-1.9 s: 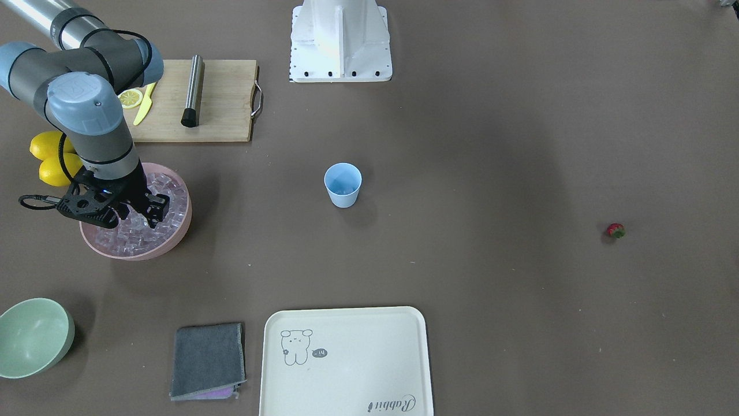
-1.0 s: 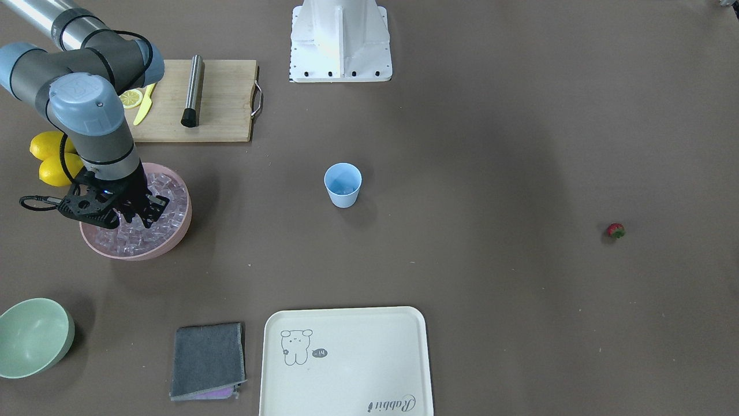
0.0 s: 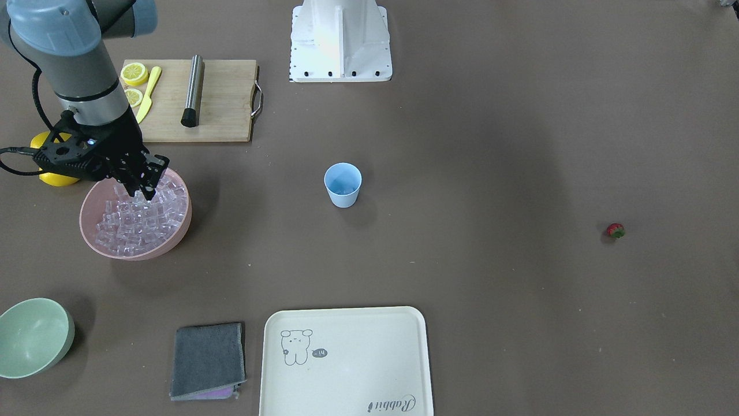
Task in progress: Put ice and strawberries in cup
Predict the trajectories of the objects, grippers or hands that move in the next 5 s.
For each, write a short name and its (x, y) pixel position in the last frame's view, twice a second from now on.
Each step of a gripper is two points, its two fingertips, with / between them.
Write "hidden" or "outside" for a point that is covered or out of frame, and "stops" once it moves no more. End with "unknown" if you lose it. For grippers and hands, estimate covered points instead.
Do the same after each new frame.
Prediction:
clear ice cube: (140, 196) (181, 184) (240, 177) (297, 170) (319, 169) (327, 169) (336, 169) (340, 174) (341, 182) (343, 189) (343, 190)
left gripper: (132, 194)/(148, 199) (172, 180)/(189, 183) (231, 174)/(247, 174) (288, 169)/(304, 166) (310, 168)/(326, 164) (319, 168)/(334, 165) (328, 169)/(343, 165) (322, 171)/(345, 165) (309, 174)/(345, 165) (297, 177)/(345, 165) (236, 198)/(288, 188)

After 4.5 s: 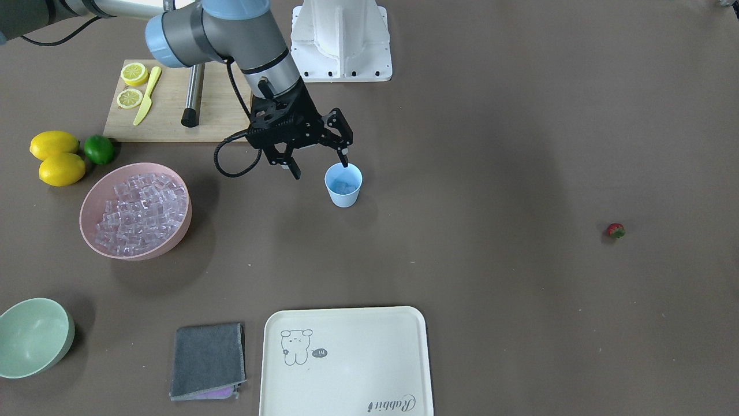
red strawberry: (615, 230) (615, 230) (615, 230) (615, 230) (615, 230) (615, 230) (615, 230) (617, 229) (619, 227) (621, 226) (582, 222)
left gripper: (297, 177)/(345, 165) (235, 199)/(287, 188) (173, 221)/(229, 211) (125, 238)/(182, 229) (114, 240)/(169, 232) (111, 240)/(168, 233) (111, 240)/(167, 233) (110, 240)/(167, 233) (109, 240)/(165, 233) (108, 240)/(164, 232) (86, 243)/(143, 234)
right gripper: outside outside outside (652, 225)/(702, 235) (617, 226)/(663, 234) (601, 229)/(644, 235) (602, 231)/(639, 236) (605, 230)/(637, 235) (609, 229)/(634, 233) (612, 228)/(631, 232) (575, 223)/(592, 227)

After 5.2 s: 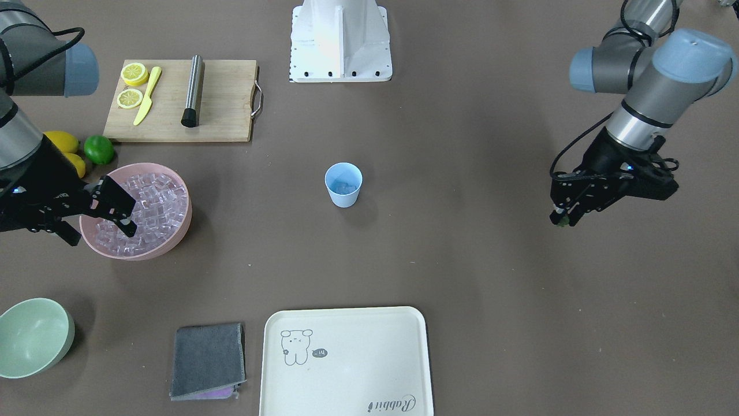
red strawberry: (561, 220) (494, 198) (427, 176) (374, 161) (360, 165) (347, 170) (344, 178) (350, 187) stops
left gripper: (74, 244)/(132, 235) (47, 243)/(104, 235) (20, 243)/(77, 235) (0, 243)/(56, 235) (0, 243)/(54, 235) (0, 244)/(53, 235) (0, 242)/(46, 233) (0, 240)/(36, 231) outside outside outside
right gripper: (554, 221)/(572, 224) (487, 199)/(504, 202) (420, 178)/(436, 179) (367, 163)/(383, 164) (354, 168)/(370, 169) (340, 172)/(356, 173) (332, 175)/(361, 177) (346, 178)/(395, 182) (442, 191)/(494, 193) (539, 204)/(594, 203) (593, 211)/(650, 209)

